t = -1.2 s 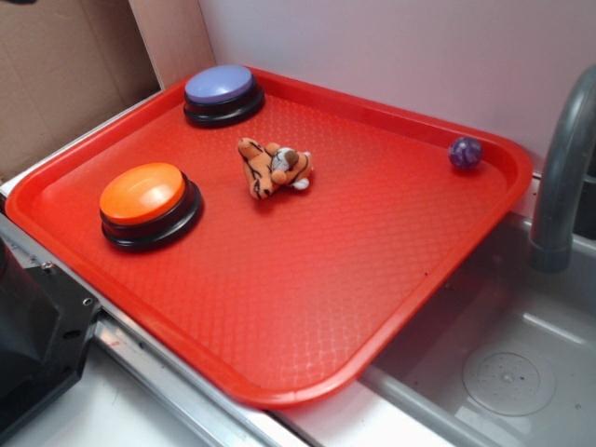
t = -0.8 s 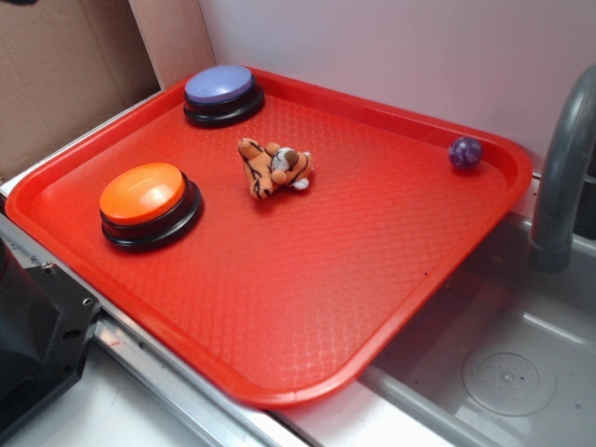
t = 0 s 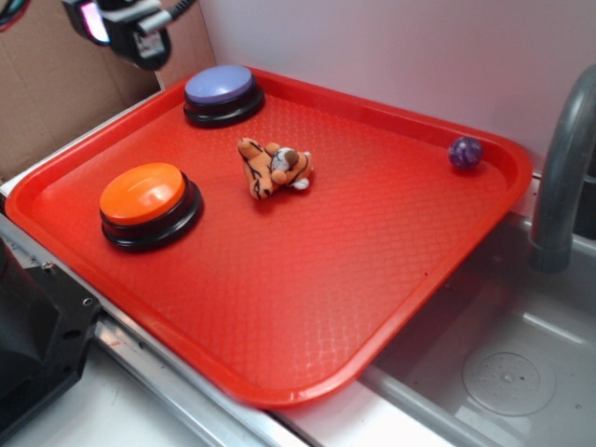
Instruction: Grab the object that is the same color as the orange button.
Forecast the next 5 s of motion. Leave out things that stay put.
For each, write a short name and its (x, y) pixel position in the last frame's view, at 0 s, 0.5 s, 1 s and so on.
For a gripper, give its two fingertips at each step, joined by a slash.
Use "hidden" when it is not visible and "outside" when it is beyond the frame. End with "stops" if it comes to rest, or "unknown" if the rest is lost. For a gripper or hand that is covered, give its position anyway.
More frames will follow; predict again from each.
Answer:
orange plush tiger: (274, 169) (274, 169) (275, 170) (275, 171) (274, 179) (271, 183) stops
robot's right gripper: (116, 49)/(154, 66) (189, 90)/(227, 112) (268, 141)/(288, 172) (285, 170)/(302, 202) (290, 182)/(303, 208) (281, 176)/(298, 209) (263, 153)/(281, 183) (259, 139)/(278, 169) (261, 138)/(279, 168) (262, 137)/(281, 167) (274, 172)/(294, 205)

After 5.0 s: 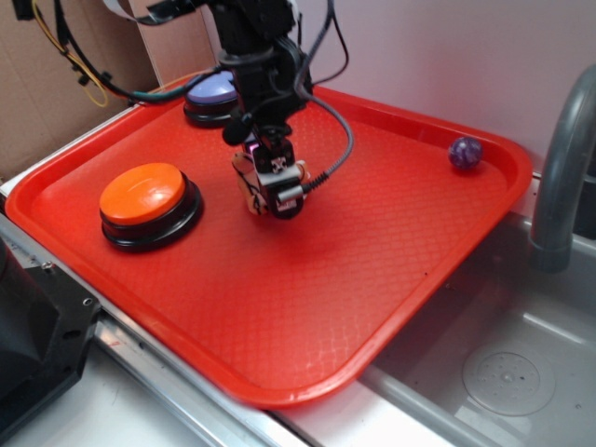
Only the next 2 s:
orange plush tiger: (269, 183) (269, 183) (249, 169) (209, 117) (179, 63)
robot's right gripper: (274, 172)/(294, 205) (285, 188)/(302, 215) (279, 188)/(293, 209) (222, 126)/(241, 140) (203, 75)/(225, 86)

